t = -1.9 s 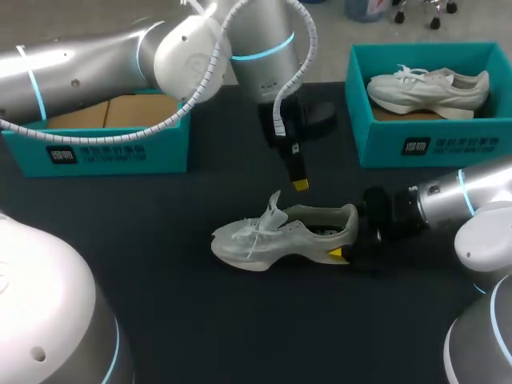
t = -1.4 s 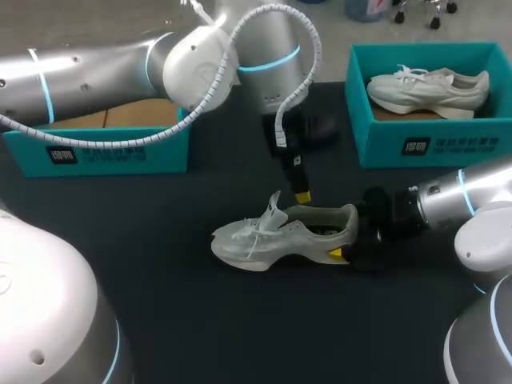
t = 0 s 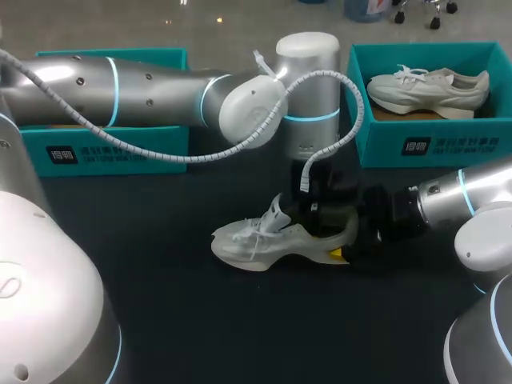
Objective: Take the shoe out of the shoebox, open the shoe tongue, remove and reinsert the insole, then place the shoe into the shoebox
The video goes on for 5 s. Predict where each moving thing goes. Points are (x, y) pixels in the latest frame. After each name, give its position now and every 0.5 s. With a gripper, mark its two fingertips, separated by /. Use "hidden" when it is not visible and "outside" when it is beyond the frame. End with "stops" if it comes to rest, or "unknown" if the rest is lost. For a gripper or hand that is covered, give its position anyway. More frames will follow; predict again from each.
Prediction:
blue and black insole: (288, 240) hidden hidden hidden (288, 239) (289, 236) (291, 226) (297, 219) (304, 217) (310, 216) (310, 216)
left gripper: (318, 238)/(318, 233) (318, 244)/(318, 237) (316, 248)/(316, 240) (310, 249)/(311, 240) (302, 246)/(304, 238) (298, 237)/(301, 230) (301, 222)/(304, 217) (310, 212)/(313, 206) (317, 213)/(321, 201) (323, 215)/(327, 199) (323, 221)/(324, 205)

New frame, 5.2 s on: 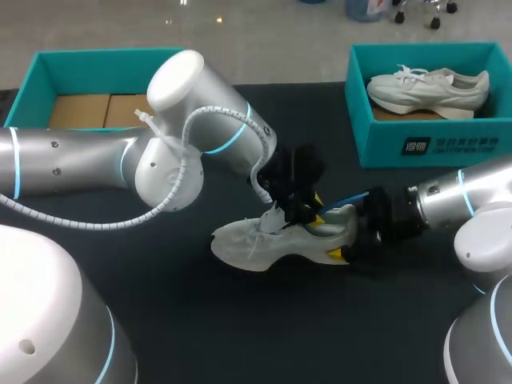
blue and black insole: (310, 216) (311, 214) (316, 209) (325, 197) (327, 194) (327, 193) (326, 187) (325, 178) (338, 162) (347, 154) (342, 149)
left gripper: (322, 224)/(322, 207) (321, 215)/(321, 209) (325, 205)/(325, 200) (332, 188)/(332, 182) (334, 184)/(333, 178) (334, 184)/(333, 178) (332, 179)/(330, 173) (328, 170)/(326, 164) (339, 150)/(337, 144) (347, 143)/(343, 136) (339, 131)/(335, 126)

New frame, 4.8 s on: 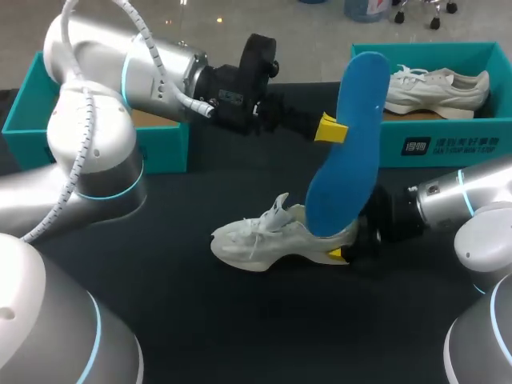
blue and black insole: (349, 148) (333, 150) (323, 151) (313, 152) stops
left gripper: (346, 134)/(342, 126) (327, 128)/(324, 125) (313, 128)/(310, 126) (303, 131)/(300, 128) stops
right gripper: (328, 253)/(331, 222) (328, 253)/(331, 222) (328, 253)/(331, 222) (328, 253)/(331, 222) (328, 253)/(331, 222) (328, 253)/(331, 222) (330, 252)/(333, 220) (331, 252)/(334, 218) (333, 251)/(337, 213) stops

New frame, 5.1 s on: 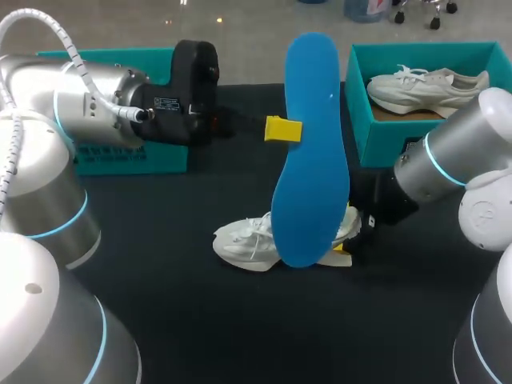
right gripper: (333, 250)/(338, 210) (342, 244)/(342, 205) (349, 239)/(344, 202) (347, 238)/(340, 202) (343, 236)/(337, 200) (341, 234)/(334, 199) (340, 234)/(334, 199) (340, 234)/(334, 199) (337, 233)/(332, 199) (329, 231)/(325, 197) (322, 228)/(318, 195)

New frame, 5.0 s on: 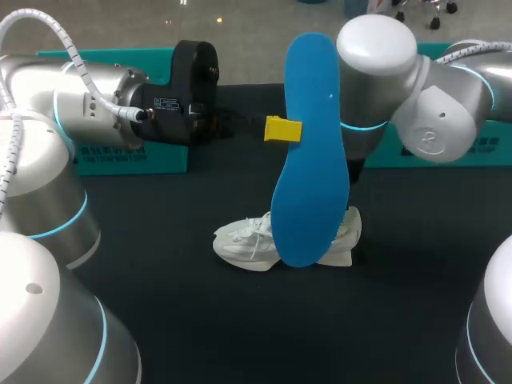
white sneaker: (287, 239) (287, 239) (287, 239) (289, 246) (286, 236) (283, 226) stops
right gripper: (322, 228)/(318, 195) (308, 232)/(305, 199) (301, 237)/(298, 204) (302, 233)/(301, 222) (303, 224)/(304, 217) (303, 216)/(307, 212) (303, 217)/(309, 211) (302, 219)/(311, 211) (307, 221)/(313, 207) (331, 220)/(319, 191) (343, 217)/(326, 184)

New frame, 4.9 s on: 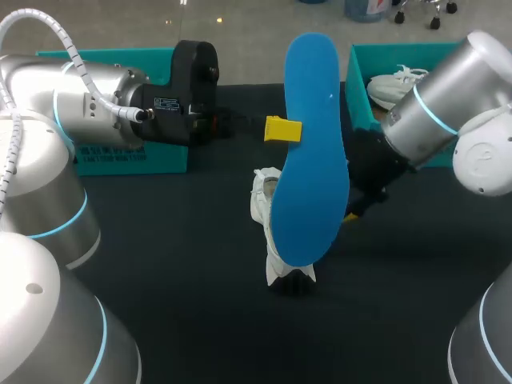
blue and black insole: (311, 154) (311, 154) (311, 154) (311, 154) (303, 140) (296, 128) (293, 134) (302, 120) (298, 124) (307, 123) (319, 121)
left gripper: (302, 132)/(299, 129) (302, 132)/(299, 129) (302, 132)/(299, 129) (302, 132)/(299, 129) (294, 132)/(291, 125) (290, 129)/(288, 121) (286, 137)/(285, 128) (292, 123)/(290, 114) (287, 128)/(289, 120) (296, 129)/(300, 122) (309, 128)/(313, 122)
right gripper: (342, 221)/(326, 187) (346, 202)/(330, 169) (362, 153)/(353, 118) (364, 150)/(360, 114) (373, 127)/(372, 90) (374, 121)/(373, 82) (374, 121)/(373, 83) (374, 121)/(373, 83) (374, 121)/(373, 83) (365, 118)/(363, 87) (353, 114)/(351, 91)

